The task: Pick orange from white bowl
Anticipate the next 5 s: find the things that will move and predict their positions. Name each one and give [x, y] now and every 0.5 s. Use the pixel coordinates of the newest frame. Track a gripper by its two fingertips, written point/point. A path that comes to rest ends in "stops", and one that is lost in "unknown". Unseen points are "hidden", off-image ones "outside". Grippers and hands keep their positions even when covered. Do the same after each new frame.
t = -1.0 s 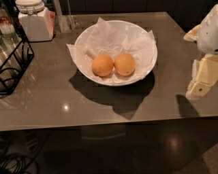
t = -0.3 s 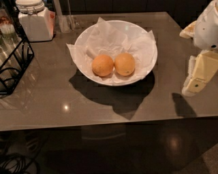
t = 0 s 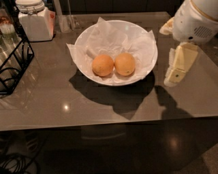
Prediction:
robot gripper: [168, 84]/[161, 32] [148, 75]/[140, 30] [141, 71]/[133, 30] [140, 68]/[135, 29] [137, 65]/[134, 33] [134, 64]/[132, 39] [131, 66]/[128, 41] [126, 67]/[123, 47] [123, 70]/[120, 51] [122, 72]/[119, 53] [121, 73]/[120, 55]

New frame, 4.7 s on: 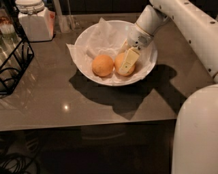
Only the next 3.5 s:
orange: [125, 64] [125, 64] [126, 64] [127, 62] [128, 58] [131, 57] [139, 56] [145, 56]
robot gripper: [122, 73]/[119, 54] [121, 73]/[120, 55] [123, 73]/[122, 55] [124, 72]/[123, 53] [125, 68]/[123, 49] [127, 68]/[126, 47] [135, 70]/[132, 45] [141, 72]/[138, 42]

